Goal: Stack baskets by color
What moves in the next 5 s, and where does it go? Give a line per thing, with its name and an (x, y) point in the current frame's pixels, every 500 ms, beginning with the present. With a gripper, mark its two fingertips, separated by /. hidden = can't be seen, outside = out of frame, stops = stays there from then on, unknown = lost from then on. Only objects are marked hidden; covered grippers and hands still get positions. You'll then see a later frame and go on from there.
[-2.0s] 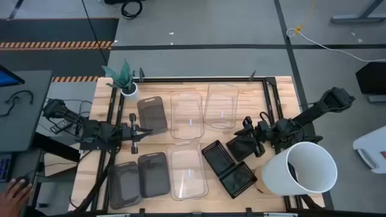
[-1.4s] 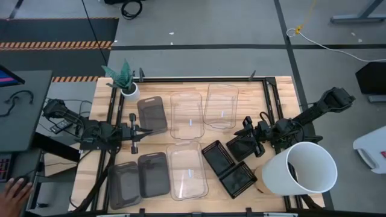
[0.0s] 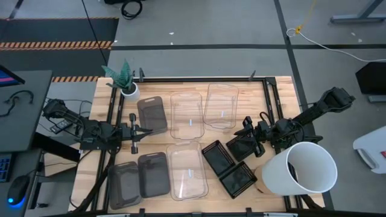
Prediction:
robot's right gripper: (236, 140)/(234, 134) (236, 140)/(234, 134) (236, 139)/(234, 134) (237, 139)/(235, 133) (237, 139)/(235, 133) (240, 127)/(239, 120) (212, 127)/(213, 121) (202, 139)/(203, 133) (200, 145)/(202, 139) (179, 148)/(179, 140) (171, 148)/(169, 140)

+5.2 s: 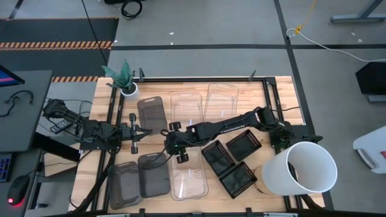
clear plastic basket: (187, 171) (187, 171) (188, 171) (188, 172) (189, 173) (187, 171) (186, 168) (186, 166) (189, 161) (190, 147) (188, 126)
robot's right gripper: (171, 148)/(169, 140) (176, 150)/(175, 143) (181, 153)/(180, 147) (181, 153)/(180, 147) (183, 151)/(183, 146) (184, 148)/(184, 148) (182, 143)/(182, 143) (181, 138)/(181, 138) (183, 131)/(183, 131) (186, 118)/(186, 118) (187, 101)/(187, 101)

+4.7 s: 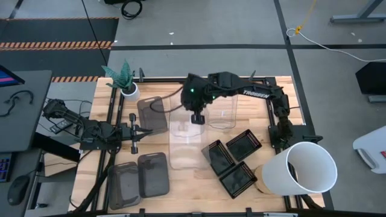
clear plastic basket: (189, 137) (187, 117) (185, 105) (187, 104) (189, 104) (191, 111) (193, 119) (194, 124) stops
clear plastic basket: (186, 115) (186, 115) (186, 115) (187, 115) (187, 115) (190, 119) (193, 123) (194, 126) stops
robot's right gripper: (186, 110)/(186, 110) (188, 91)/(188, 91) (187, 80)/(187, 80) (191, 80)/(191, 80) (191, 80)/(191, 80) (192, 87)/(192, 87) (191, 97)/(191, 97) (189, 103)/(189, 101) (195, 95)/(195, 89) (208, 81)/(209, 76) (213, 83)/(215, 75)

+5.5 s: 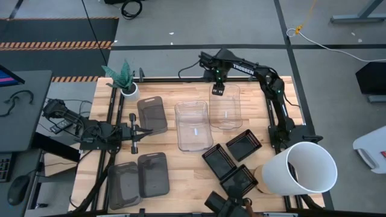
clear plastic basket: (194, 126) (194, 126) (193, 126) (190, 126) (189, 126) (187, 127) stops
clear plastic basket: (194, 127) (194, 127) (193, 127) (190, 127) (189, 127) (187, 127) stops
clear plastic basket: (225, 107) (225, 107) (225, 106) (223, 105) (221, 101) (218, 96) (214, 95) (203, 107) (188, 117) (190, 121) (194, 121)
robot's right gripper: (220, 91)/(221, 84) (224, 90)/(225, 84) (223, 89)/(223, 88) (224, 86)/(224, 86) (224, 79)/(224, 79) (218, 72)/(218, 72) (222, 68)/(222, 68) (205, 79)/(205, 79) (193, 86)/(193, 86) (194, 91)/(194, 91) (196, 93)/(196, 93)

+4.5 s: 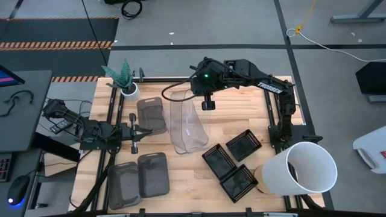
clear plastic basket: (185, 127) (187, 128) (189, 130) (190, 131) (192, 132) (195, 133) (199, 133) (204, 133) (206, 132) (209, 132) (210, 132)
clear plastic basket: (185, 128) (187, 129) (189, 130) (190, 132) (192, 133) (195, 134) (199, 134) (204, 133) (206, 133) (209, 133) (210, 133)
clear plastic basket: (190, 121) (194, 121) (199, 121) (202, 122) (202, 123) (202, 125) (203, 125) (204, 124) (207, 125) (211, 127) (212, 127)
black mesh basket: (220, 162) (220, 162) (220, 162) (220, 162) (221, 165) (222, 167) (223, 169) (225, 169) stops
black mesh basket: (239, 183) (239, 183) (239, 183) (239, 184) (241, 186) (242, 189) (243, 191) (244, 192) (244, 193) stops
robot's right gripper: (194, 91)/(194, 91) (196, 93)/(196, 93) (200, 94)/(200, 94) (203, 96)/(203, 96) (200, 102)/(200, 102) (198, 102)/(198, 102) (199, 99)/(199, 99) (199, 96)/(199, 96) (200, 99)/(200, 99) (201, 103)/(201, 102) (199, 106)/(198, 104)

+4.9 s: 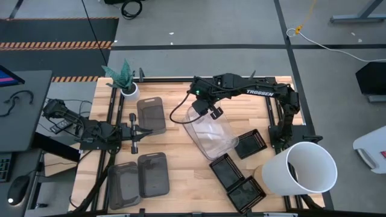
clear plastic basket: (212, 127) (210, 128) (209, 128) (207, 124) (206, 122) stops
robot's left gripper: (153, 131)/(153, 132) (153, 131)/(153, 132) (153, 131)/(153, 132) (153, 131)/(153, 132) (153, 131)/(153, 132) (153, 131)/(153, 132) (152, 131)/(152, 132) (152, 131)/(152, 131) (161, 120)/(161, 121) (166, 123)/(168, 129) (166, 124)/(168, 131)
robot's right gripper: (199, 105)/(199, 104) (193, 108)/(190, 103) (194, 105)/(192, 101) (192, 99)/(190, 94) (192, 97)/(191, 94) (192, 101)/(190, 94) (200, 104)/(199, 96) (209, 115)/(209, 107) (219, 111)/(222, 104) (217, 107)/(221, 101) (213, 111)/(217, 105)

